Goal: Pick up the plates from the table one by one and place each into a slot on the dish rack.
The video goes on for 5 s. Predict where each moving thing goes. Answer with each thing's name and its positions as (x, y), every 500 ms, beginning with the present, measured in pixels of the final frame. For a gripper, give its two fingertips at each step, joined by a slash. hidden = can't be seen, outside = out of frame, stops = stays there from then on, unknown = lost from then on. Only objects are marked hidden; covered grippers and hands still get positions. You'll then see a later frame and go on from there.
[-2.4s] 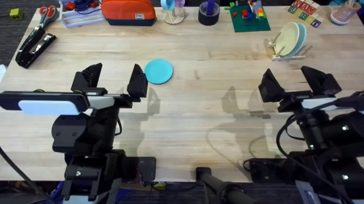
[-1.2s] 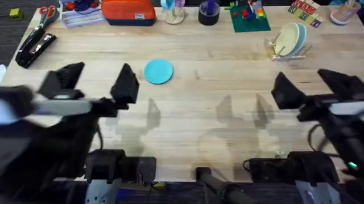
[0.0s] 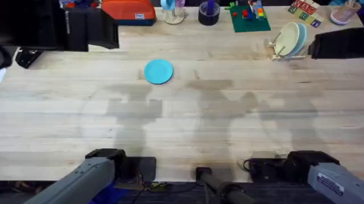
robot's left gripper: (58, 40)/(107, 41) (80, 45)/(111, 45) (102, 45)/(102, 45) (118, 55)/(118, 55) (137, 60)/(137, 60) (144, 65)/(144, 65) (150, 68)/(150, 68) (152, 67)/(153, 67) stops
robot's right gripper: (314, 50)/(362, 47) (305, 54)/(348, 52) (305, 54)/(348, 52) (305, 54)/(348, 52) (305, 54)/(348, 52) (305, 54)/(348, 52) (305, 54)/(348, 52) (298, 52)/(338, 50) (246, 41)/(273, 43) (193, 51)/(216, 56) (167, 60)/(188, 65)

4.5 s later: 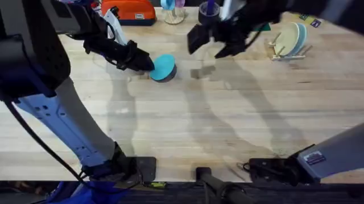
teal plate: (162, 67) (162, 67) (161, 67) (161, 66) (159, 66) (191, 48) (234, 29) (301, 22) (350, 19) (346, 17) (336, 22)
robot's left gripper: (152, 67)/(152, 67) (152, 67)/(153, 67) (152, 67)/(153, 67) (152, 66)/(152, 66) (149, 69)/(149, 69) (132, 57)/(132, 57) (121, 64)/(121, 64) (104, 65)/(134, 65) (104, 67)/(134, 67) stops
robot's right gripper: (193, 51)/(216, 56) (167, 60)/(188, 65) (159, 60)/(179, 67) (166, 61)/(166, 61) (164, 61)/(164, 61) (181, 44)/(181, 44) (240, 24)/(240, 24) (309, 17)/(309, 17) (363, 12)/(363, 12) (357, 13)/(357, 13) (346, 17)/(346, 17)

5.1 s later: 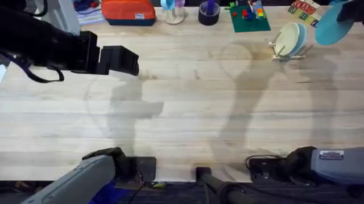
teal plate: (334, 23) (333, 20) (328, 16) (326, 18) (318, 24) (315, 28) (308, 33) (304, 37) (301, 39) stops
robot's right gripper: (344, 18)/(344, 18) (341, 16)/(341, 16) (337, 11)/(337, 11) (333, 14)/(333, 14) (325, 21)/(325, 21) (323, 22)/(323, 22) (314, 29)/(314, 29) (311, 29)/(312, 29) (310, 29)/(314, 29) (318, 23)/(330, 22) (320, 28)/(351, 29)

